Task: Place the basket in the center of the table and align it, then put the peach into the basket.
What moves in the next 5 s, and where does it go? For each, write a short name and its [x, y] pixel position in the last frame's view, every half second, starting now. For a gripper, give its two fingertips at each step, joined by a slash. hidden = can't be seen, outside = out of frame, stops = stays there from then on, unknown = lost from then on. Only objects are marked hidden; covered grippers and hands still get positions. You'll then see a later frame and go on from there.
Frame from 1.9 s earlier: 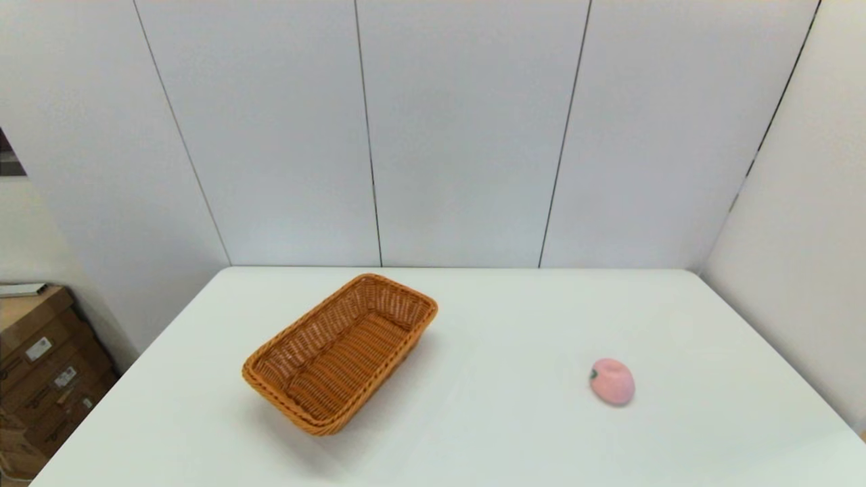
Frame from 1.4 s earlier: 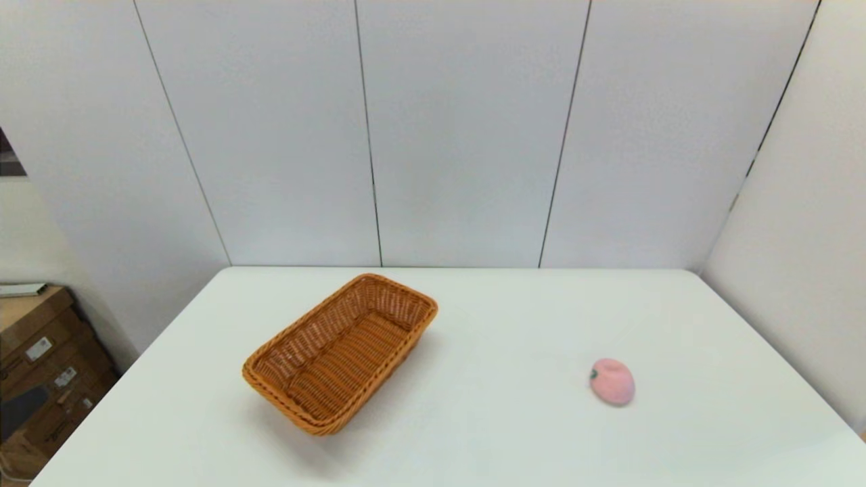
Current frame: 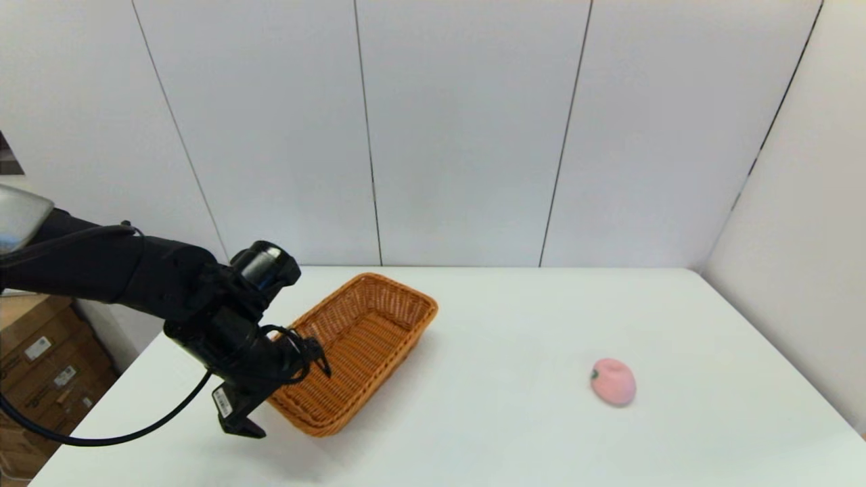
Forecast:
brown wicker basket: [341, 353] [341, 353] [341, 353] [347, 349] [370, 348] [423, 349] [454, 374] [476, 393] [487, 406] [498, 418] [495, 412]
left gripper: [265, 434]/[329, 376] [277, 426]/[335, 372] [276, 429]/[333, 377] [292, 413]/[315, 389] [308, 397]/[319, 388] [341, 378]/[352, 372] [366, 390]/[376, 385] [383, 398]/[392, 395] [391, 403]/[401, 400] [399, 407]/[409, 405] [389, 404]/[417, 406]

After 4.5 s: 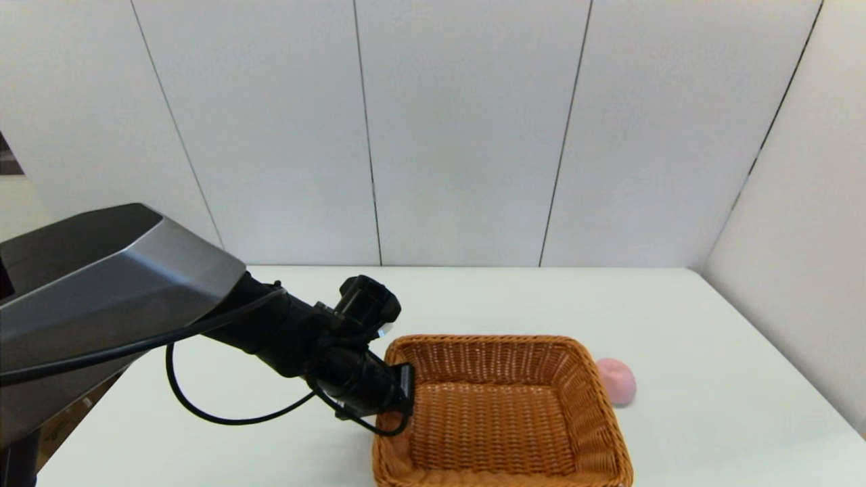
left gripper: [399, 407]/[409, 405] [390, 404]/[416, 406] [380, 402]/[424, 407] [357, 353]/[410, 359] [277, 293]/[333, 297] [72, 323]/[145, 335] outside outside outside outside outside
right gripper: outside outside outside outside outside outside outside outside outside [723, 429]/[798, 406] [685, 416]/[750, 394]

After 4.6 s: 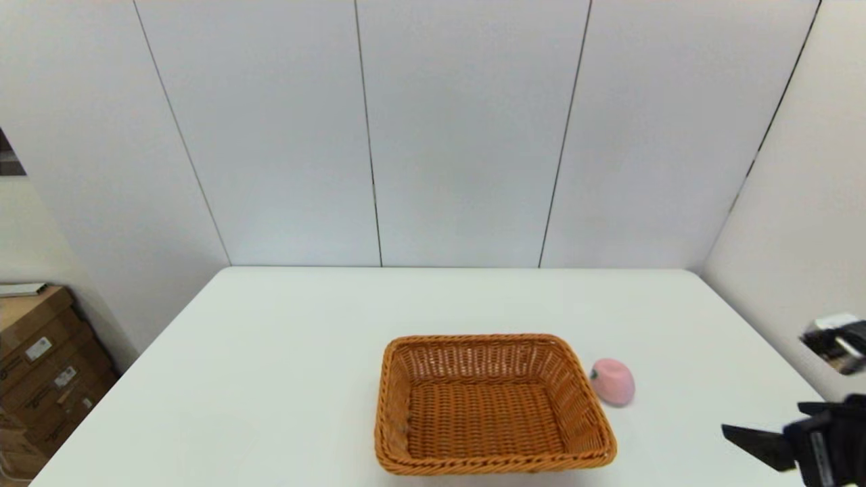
pink peach: [613, 381] [613, 381] [613, 381] [614, 378] [620, 363] [625, 348] [599, 319] [560, 318] [540, 365] [520, 411] [510, 433]
right gripper: [723, 429]/[798, 406] [675, 412]/[738, 391] [628, 396]/[678, 377] [593, 380]/[632, 363] [608, 364]/[638, 350] [622, 348]/[644, 337] [601, 320]/[620, 311] [560, 307]/[585, 296] [532, 323]/[565, 306] [505, 339]/[545, 317] [543, 294]/[598, 270]

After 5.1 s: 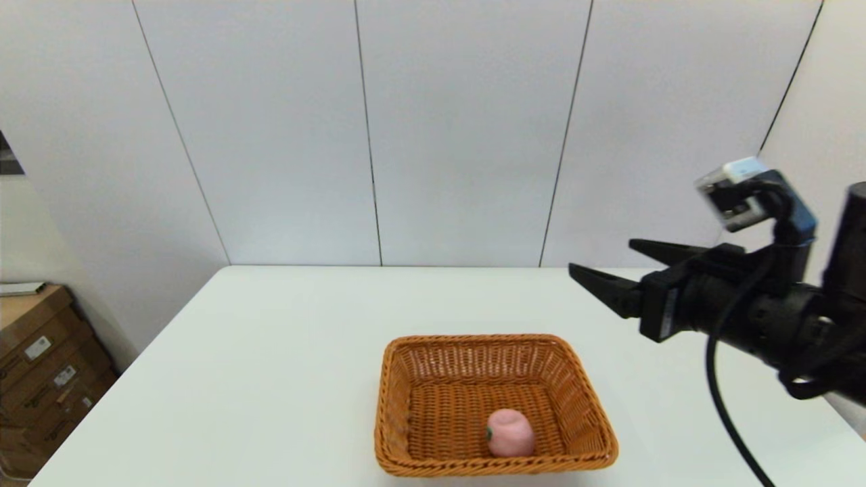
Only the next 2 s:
right gripper: [568, 268]/[629, 243] [777, 333]/[861, 314] outside outside outside

